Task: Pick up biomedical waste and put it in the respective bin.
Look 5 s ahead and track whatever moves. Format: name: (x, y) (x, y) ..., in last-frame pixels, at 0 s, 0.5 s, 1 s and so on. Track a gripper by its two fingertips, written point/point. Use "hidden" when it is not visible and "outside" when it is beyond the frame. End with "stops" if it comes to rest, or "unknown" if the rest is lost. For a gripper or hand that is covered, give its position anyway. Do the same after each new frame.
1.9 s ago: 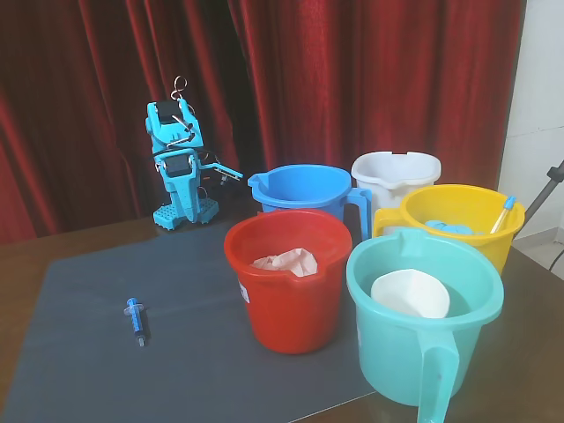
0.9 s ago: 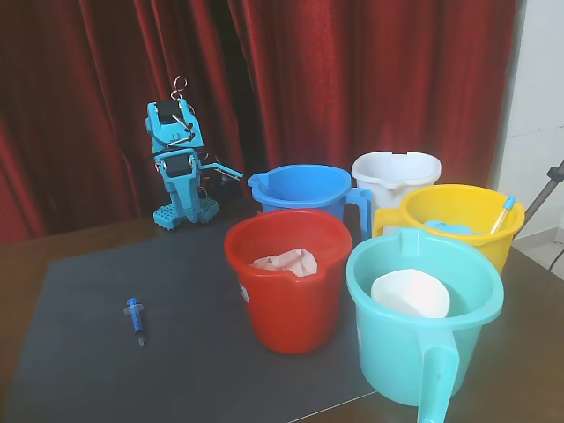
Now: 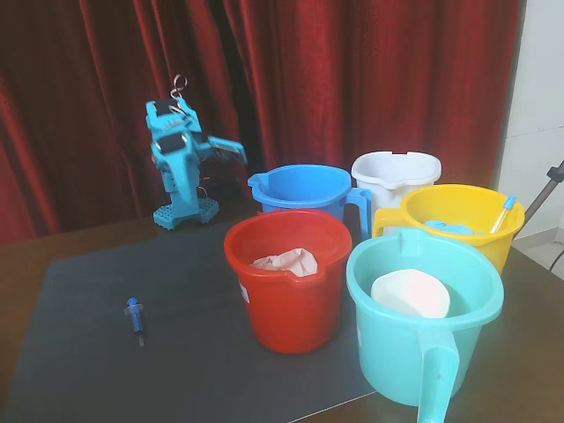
blue plastic syringe: (136, 321) (136, 321) (136, 321) (136, 321) (136, 321) (136, 321) (135, 321) (133, 323) (132, 324) (135, 323) (137, 298)
gripper: (196, 208)/(196, 208) (162, 169)/(162, 169) (138, 207)/(138, 207) (146, 262)/(146, 262) (125, 297)/(116, 299) (128, 301)/(99, 311) (137, 331)/(110, 343) (135, 333)/(109, 345) (142, 334)/(118, 347) (145, 333)/(130, 340) (142, 334)/(138, 336)

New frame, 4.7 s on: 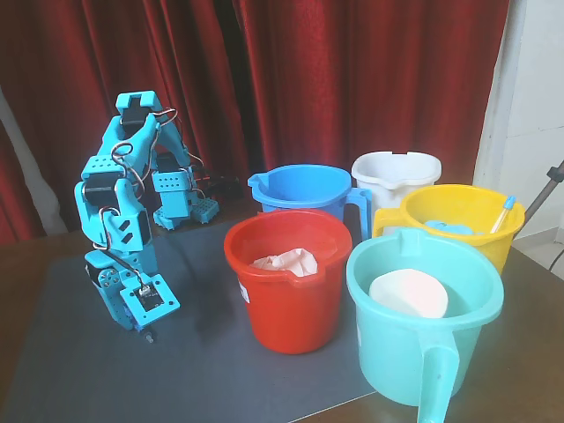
blue plastic syringe: (137, 323) (137, 281) (137, 239) (229, 192) (285, 170) (276, 178) (271, 216) (275, 265) (269, 266) stops
gripper: (144, 334)/(140, 336) (136, 309)/(131, 312) (136, 263)/(131, 264) (251, 191)/(246, 192) (290, 174)/(286, 176) (276, 191)/(271, 193) (278, 197)/(273, 198) (304, 187)/(287, 193) (217, 117)/(216, 116) (149, 115)/(148, 115) (167, 188)/(167, 188)

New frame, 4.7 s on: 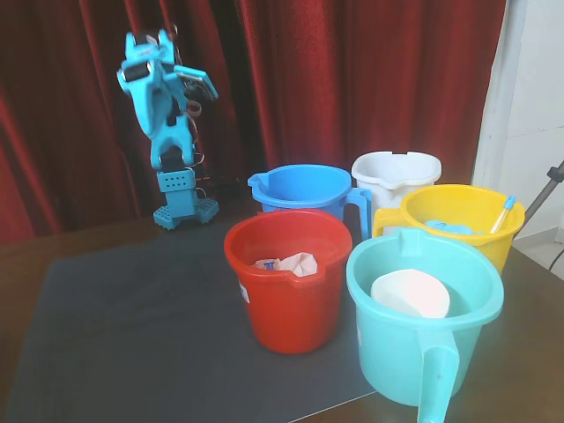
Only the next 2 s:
gripper: (155, 145)/(155, 145) (176, 221)/(176, 221) (180, 228)/(180, 228) stops

